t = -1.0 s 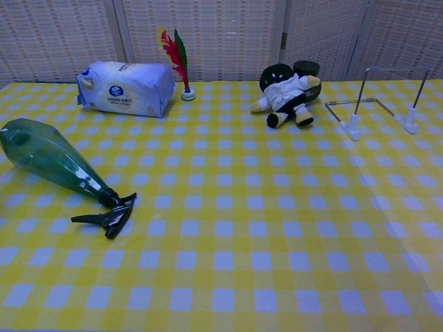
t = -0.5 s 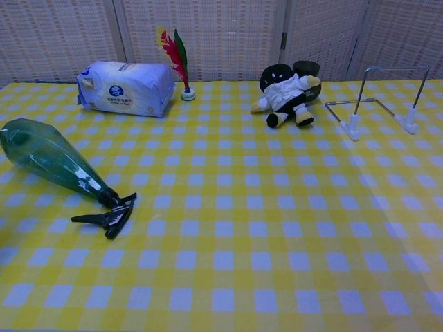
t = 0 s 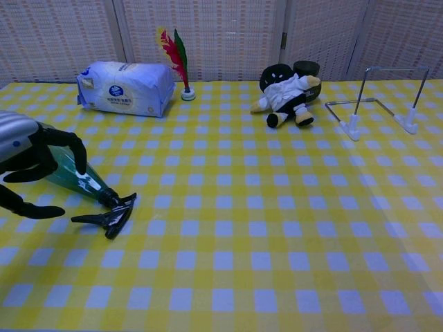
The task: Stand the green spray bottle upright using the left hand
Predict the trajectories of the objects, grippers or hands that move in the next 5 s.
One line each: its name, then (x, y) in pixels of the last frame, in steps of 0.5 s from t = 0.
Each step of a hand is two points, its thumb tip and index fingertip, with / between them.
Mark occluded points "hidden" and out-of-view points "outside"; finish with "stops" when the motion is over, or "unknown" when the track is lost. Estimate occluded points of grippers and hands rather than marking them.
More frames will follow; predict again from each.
green spray bottle: (61, 168) (61, 168) (61, 168) (61, 168) (61, 168) (61, 161) (55, 135) (42, 101) (44, 80) (46, 98) (53, 108)
left robot hand: (64, 212)/(82, 173) (113, 201)/(121, 163) (94, 202)/(111, 176) (91, 205)/(105, 183) (99, 208)/(112, 189) (98, 193)/(110, 176) (73, 138)/(90, 111) (52, 54)/(54, 35) (8, 0)/(4, 0) (21, 30)/(12, 14) (33, 50)/(28, 30)

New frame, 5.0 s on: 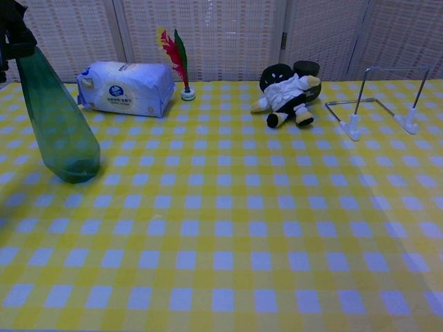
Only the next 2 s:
left robot hand: (33, 50)/(28, 30) (31, 51)/(26, 33) (37, 55)/(39, 26) (36, 63)/(39, 29) (18, 78)/(11, 40)

